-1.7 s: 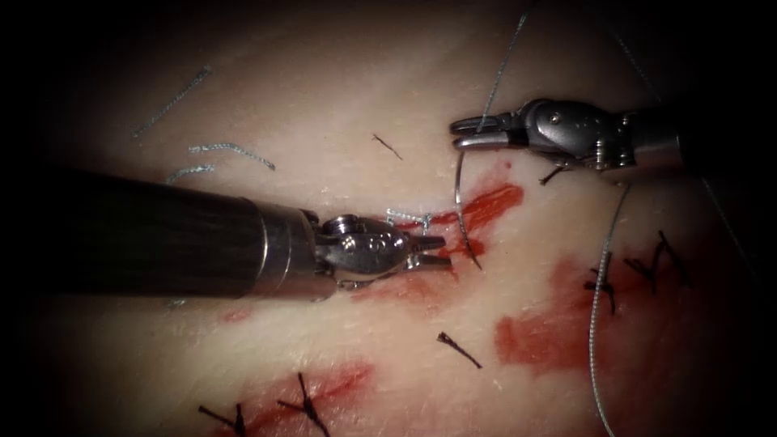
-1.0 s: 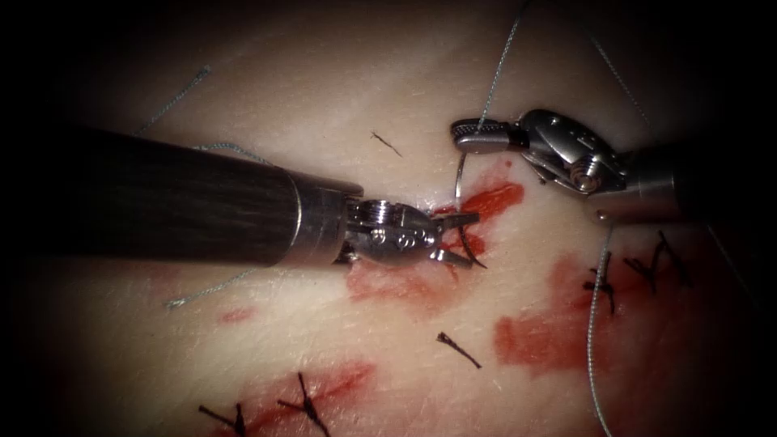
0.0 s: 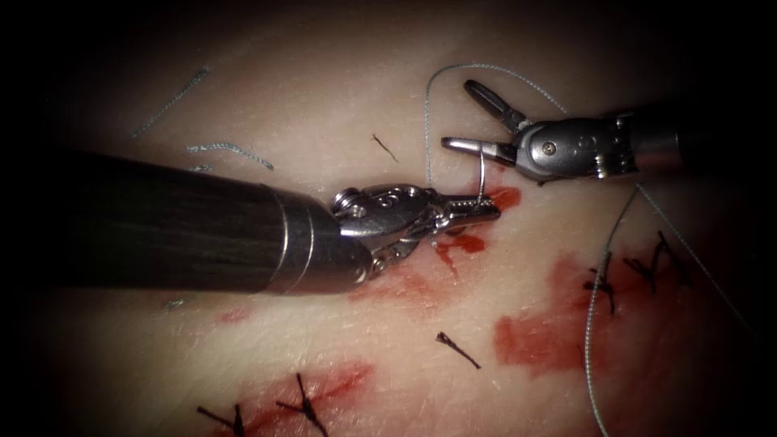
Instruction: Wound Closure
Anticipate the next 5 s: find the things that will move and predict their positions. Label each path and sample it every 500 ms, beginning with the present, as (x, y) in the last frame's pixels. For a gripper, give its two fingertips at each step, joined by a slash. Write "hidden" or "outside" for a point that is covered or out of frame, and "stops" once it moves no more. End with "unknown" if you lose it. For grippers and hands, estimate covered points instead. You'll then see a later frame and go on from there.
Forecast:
curved suture needle: (465, 193) (439, 133) (363, 58) hidden hidden hidden hidden hidden hidden (288, 26) (299, 34)
long blue suture thread: (607, 245) (608, 245) (564, 247) (511, 261) (500, 268) (497, 260) (489, 253) (479, 261) (464, 276) (455, 285) (455, 285)
black suture scrap: (459, 350) (459, 350) (459, 350) (453, 367) (449, 379) stops
left gripper: (497, 206)/(499, 215) (458, 99)/(457, 111) outside outside outside outside outside outside outside (299, 1)/(304, 5) (315, 5)/(319, 14)
right gripper: (442, 142)/(466, 83) (412, 159)/(417, 133) (425, 245)/(420, 235) (481, 362)/(474, 353) (574, 424)/(567, 418) outside outside outside outside (486, 258)/(504, 229) (479, 257)/(496, 234)

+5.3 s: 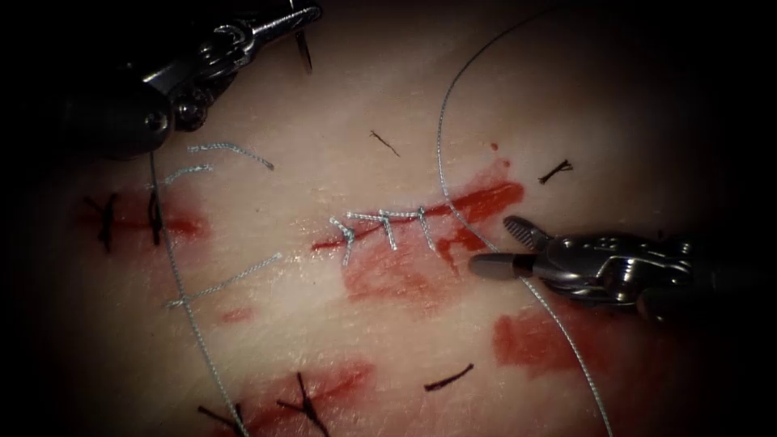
long blue suture thread: (455, 285) (459, 285) (461, 259) (465, 243) (464, 237) (461, 233) (461, 233) (461, 233) (461, 234) (462, 240) (465, 251)
blue suture scrap: (232, 152) (232, 152) (232, 152) (232, 152) (235, 152) (244, 155) (256, 159) stops
right gripper: (470, 265)/(505, 221) (471, 250)/(476, 239) (606, 260)/(609, 251) (693, 269)/(696, 263) outside outside outside outside (496, 230)/(513, 179) (494, 264)/(502, 233) (548, 282)/(551, 272)

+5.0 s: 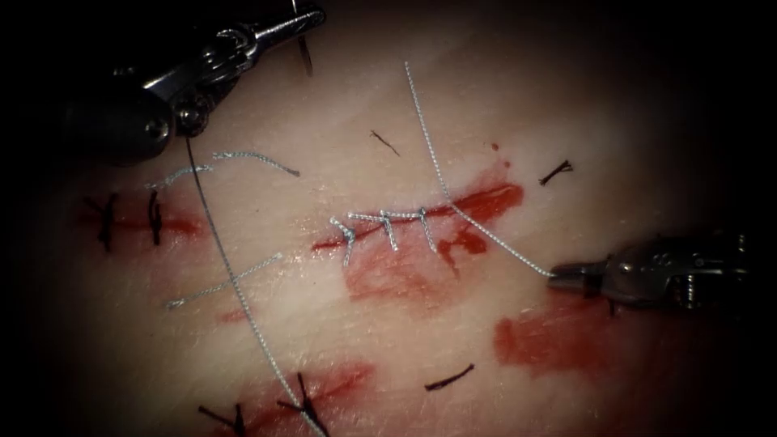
curved suture needle: (302, 36) (307, 39) (421, 122) (482, 191) (484, 192) (490, 201) (492, 187) (491, 159) (489, 131) (470, 142) (494, 147)
long blue suture thread: (465, 251) (467, 256) (454, 244) (443, 237) (443, 237) (443, 237) (443, 236) (443, 234) stops
blue suture scrap: (256, 159) (256, 159) (278, 170) hidden hidden (266, 155) (268, 156) (271, 157) (274, 158) (274, 158) hidden
left gripper: (322, 11)/(325, 21) (333, 24)/(338, 36) (452, 159)/(455, 180) (509, 243)/(508, 266) (514, 244)/(512, 266) (521, 249)/(520, 272) (508, 241)/(507, 261) (479, 225)/(479, 240) (450, 210)/(450, 218) (457, 204)/(457, 212) (449, 194)/(450, 202)
right gripper: (548, 282)/(551, 272) (546, 319)/(552, 257) (530, 183)/(536, 145) (510, 170)/(498, 156) (497, 187)/(473, 166) (477, 156)/(465, 140) (479, 125)/(477, 113) (494, 101)/(497, 86) (509, 78)/(517, 58) (486, 101)/(493, 83) (511, 105)/(517, 86)

